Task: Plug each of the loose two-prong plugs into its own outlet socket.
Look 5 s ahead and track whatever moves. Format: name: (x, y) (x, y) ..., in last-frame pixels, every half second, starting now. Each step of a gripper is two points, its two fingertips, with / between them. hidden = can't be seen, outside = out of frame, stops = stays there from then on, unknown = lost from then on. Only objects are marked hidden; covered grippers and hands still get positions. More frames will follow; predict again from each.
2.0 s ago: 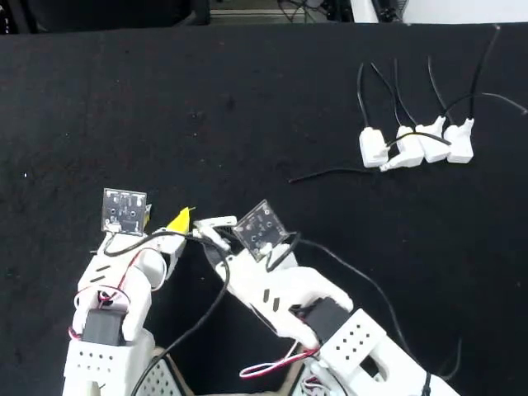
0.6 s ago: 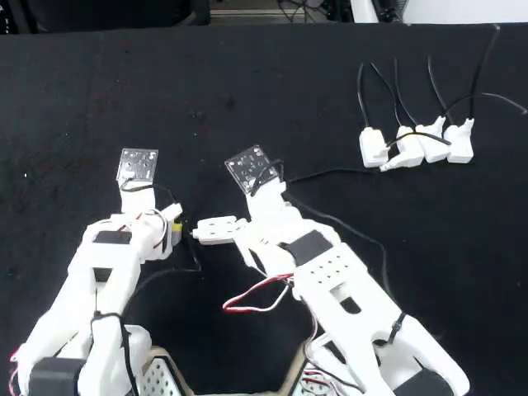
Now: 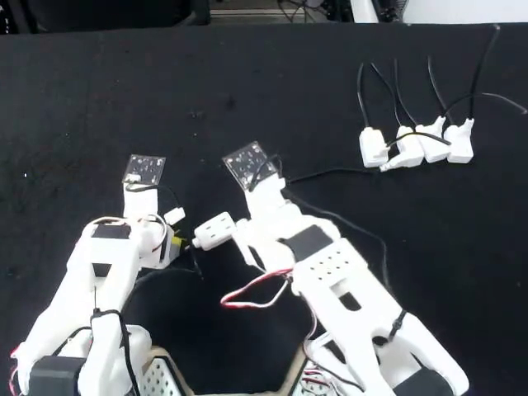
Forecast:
white two-prong plug with black cord: hidden hidden (245, 222) (237, 219) (230, 219) (228, 218) (227, 218) (225, 218) (227, 220) (220, 222) (213, 225)
left gripper: (156, 250)/(181, 249) (139, 228)/(171, 224) (116, 200)/(153, 196) (114, 202)/(153, 196) (114, 202)/(153, 196) (114, 202)/(153, 196) (114, 202)/(153, 196) (114, 202)/(153, 196) (114, 202)/(153, 196) (106, 203)/(145, 195) (89, 207)/(124, 194)
right gripper: (236, 232)/(251, 221) (240, 230)/(254, 220) (238, 229)/(253, 219) (230, 227)/(245, 218) (223, 227)/(239, 219) (221, 225)/(237, 219) (219, 224)/(236, 219) (218, 225)/(234, 219) (219, 226)/(236, 220) (212, 228)/(228, 221) (206, 232)/(221, 222)

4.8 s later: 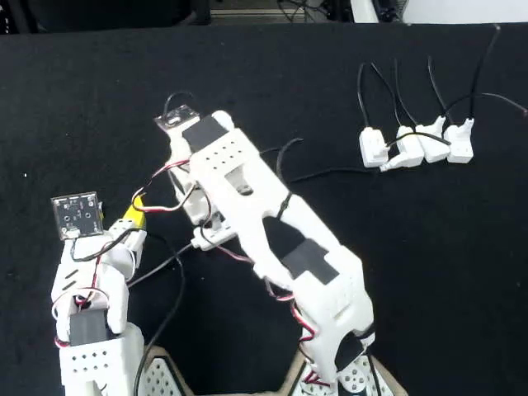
white outlet socket with black cord: (213, 233) (212, 233) (212, 233) (212, 233) (212, 233) (213, 233) (222, 232) (232, 231) (239, 236) (245, 247) (248, 251)
white two-prong plug with black cord: (214, 224) (212, 228) (212, 227) (212, 226) (214, 228) (214, 228) (223, 226) (232, 224) (240, 230) (247, 240) (250, 244)
left gripper: (101, 204)/(139, 195) (71, 212)/(103, 194) stops
right gripper: (206, 230)/(222, 221) (205, 233)/(220, 224) (205, 233)/(220, 224) (205, 232)/(220, 224) (206, 233)/(222, 225) (207, 233)/(223, 225) (216, 232)/(232, 223) (225, 230)/(241, 222) (233, 236)/(248, 227) (240, 246)/(255, 237) (242, 250)/(260, 240)

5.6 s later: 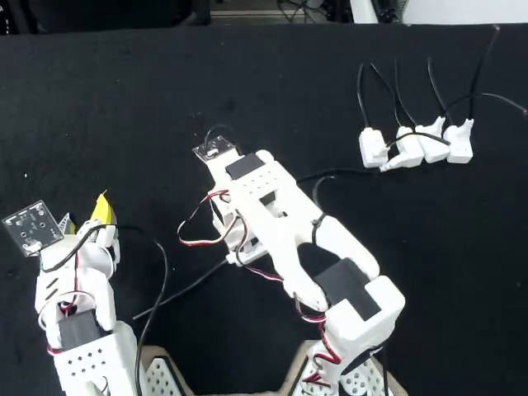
right gripper: (240, 250)/(263, 237) (243, 245)/(267, 230) (246, 239)/(271, 223) (263, 240)/(294, 213) (293, 250)/(329, 203) (292, 264)/(307, 222) (285, 273)/(283, 236) (262, 265)/(257, 233) (257, 261)/(249, 237) (259, 255)/(255, 237) (278, 232)/(280, 217)

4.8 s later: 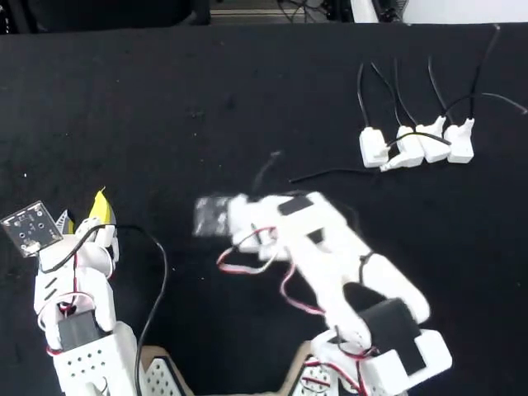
left gripper: (67, 210)/(100, 191) (67, 210)/(100, 191) (67, 210)/(100, 191) (67, 210)/(100, 191) (67, 210)/(100, 191) (67, 210)/(96, 193) (67, 210)/(79, 203) (92, 210)/(97, 208) (112, 225)/(118, 223) (118, 252)/(123, 250) (120, 268)/(125, 267)
right gripper: (265, 251)/(263, 233) (297, 204)/(306, 193) (330, 158)/(348, 154) (335, 149)/(355, 146) (334, 147)/(363, 145) (331, 149)/(362, 147) (329, 182)/(360, 179) (330, 212)/(357, 208) (334, 236)/(351, 234) (337, 253)/(346, 252) (340, 261)/(345, 260)

